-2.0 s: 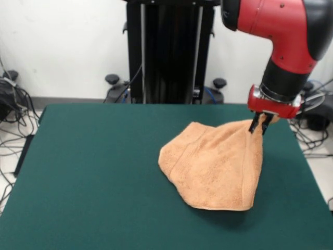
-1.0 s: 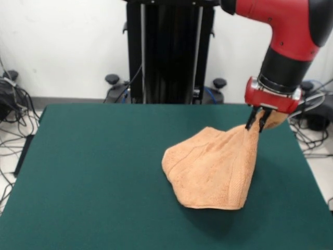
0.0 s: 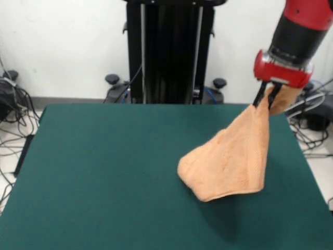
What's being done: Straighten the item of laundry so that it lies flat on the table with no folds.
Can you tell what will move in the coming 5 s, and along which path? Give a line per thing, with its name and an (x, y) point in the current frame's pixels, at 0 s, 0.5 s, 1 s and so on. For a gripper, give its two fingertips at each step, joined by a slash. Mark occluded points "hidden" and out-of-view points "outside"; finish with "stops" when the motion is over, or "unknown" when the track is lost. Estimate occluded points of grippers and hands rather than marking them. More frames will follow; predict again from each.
orange towel: (237, 150) (256, 132) (261, 128) (238, 102) (175, 73) (162, 69) (195, 89) (202, 100) (188, 87) (143, 76) (134, 75)
gripper: (264, 105)/(264, 105) (268, 88)/(268, 88) (267, 88)/(267, 88) (252, 64)/(252, 64) (179, 24)/(178, 24) (161, 14)/(161, 14) (191, 42)/(191, 42) (202, 59)/(202, 58) (181, 49)/(181, 49) (142, 34)/(142, 34) (128, 35)/(128, 34)

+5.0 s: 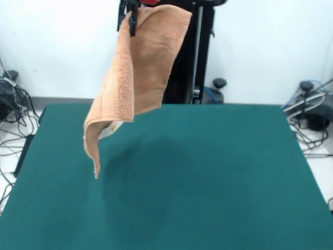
orange towel: (132, 74) (147, 84) (151, 110) (154, 116) (161, 131) (170, 138) (174, 143) (177, 146) (179, 149) (180, 152) (184, 156)
gripper: (126, 32)/(126, 32) (136, 47)/(136, 46) (151, 69)/(150, 69) (156, 75)/(155, 75) (172, 83)/(172, 83) (201, 96)/(200, 96) (208, 101)/(208, 101) (214, 105)/(214, 105) (221, 116)/(221, 116) (221, 126)/(221, 126) (220, 135)/(220, 135)

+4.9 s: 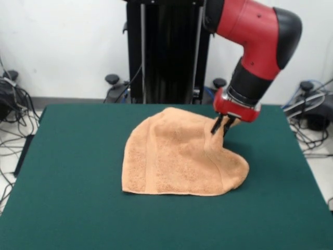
orange towel: (182, 154) (190, 164) (191, 164) (192, 165) (191, 165) (191, 165) (191, 166) (196, 167) (198, 168) stops
gripper: (220, 135)/(219, 135) (232, 141)/(231, 141) (237, 140)/(237, 140) (235, 140)/(235, 140) (235, 140)/(234, 140) (235, 140)/(234, 139) (234, 138)/(234, 138) (243, 138)/(227, 133) (236, 137)/(236, 137) (231, 139)/(231, 139) (215, 139)/(215, 139)

